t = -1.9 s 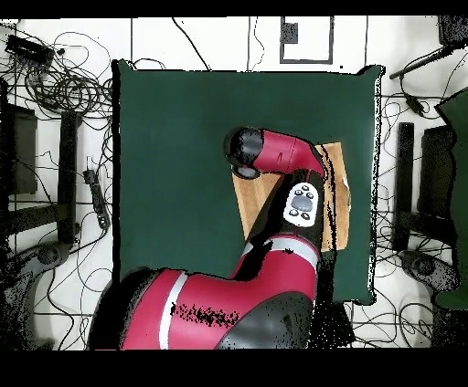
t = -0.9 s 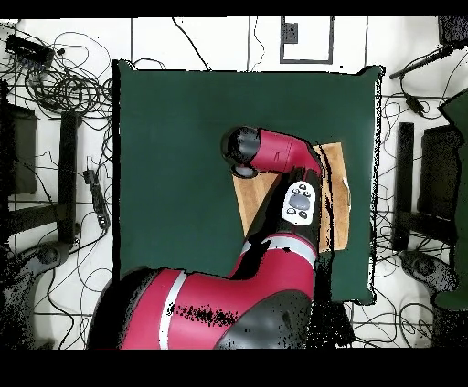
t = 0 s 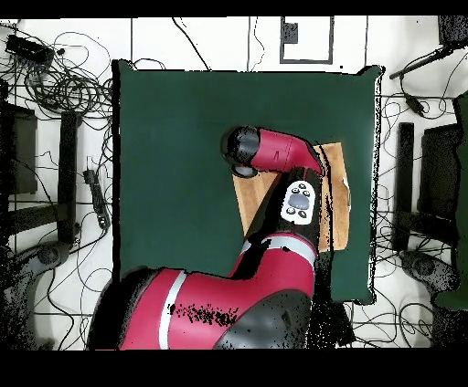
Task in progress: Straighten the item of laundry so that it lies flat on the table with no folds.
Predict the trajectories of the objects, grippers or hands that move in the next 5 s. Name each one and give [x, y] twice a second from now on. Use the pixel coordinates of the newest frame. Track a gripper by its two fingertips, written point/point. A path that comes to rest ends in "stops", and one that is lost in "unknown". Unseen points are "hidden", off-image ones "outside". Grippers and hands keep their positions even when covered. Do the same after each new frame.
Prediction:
gripper: [256, 161]/[256, 161] [257, 160]/[257, 160] [276, 164]/[276, 164] [286, 166]/[286, 166] [282, 165]/[282, 165] [276, 164]/[276, 164] [270, 150]/[270, 150] [268, 146]/[268, 146] [267, 145]/[267, 145] [267, 141]/[267, 141] [267, 141]/[267, 141]

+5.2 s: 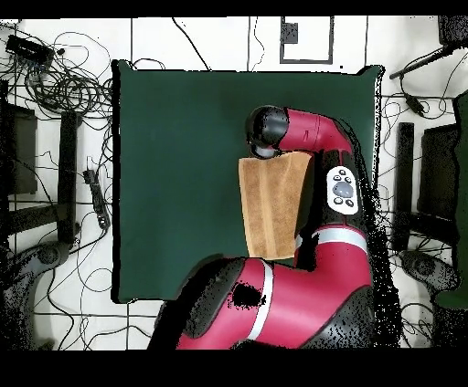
gripper: [266, 142]/[266, 142] [266, 140]/[266, 140] [270, 133]/[270, 133] [271, 134]/[271, 134] [271, 143]/[271, 143] [263, 161]/[263, 161] [264, 163]/[264, 163] [264, 164]/[264, 164] [261, 175]/[261, 175] stops

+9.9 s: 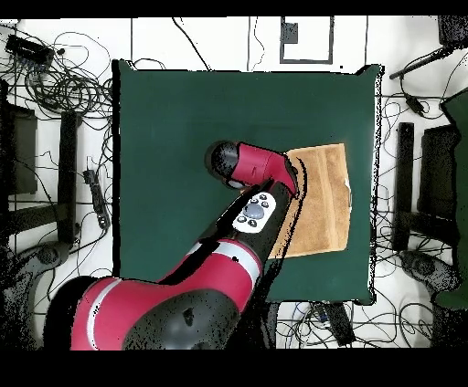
orange towel: [296, 203] [296, 203] [296, 203] [296, 203] [296, 203] [296, 203] [296, 203] [295, 202] [290, 199] [274, 188] [253, 175]
gripper: [261, 172]/[261, 172] [261, 171]/[261, 171] [261, 171]/[261, 171] [260, 171]/[260, 171] [260, 171]/[260, 171] [260, 171]/[260, 171] [259, 171]/[259, 171] [258, 171]/[258, 171] [254, 168]/[254, 168] [233, 157]/[233, 157] [209, 147]/[209, 147]

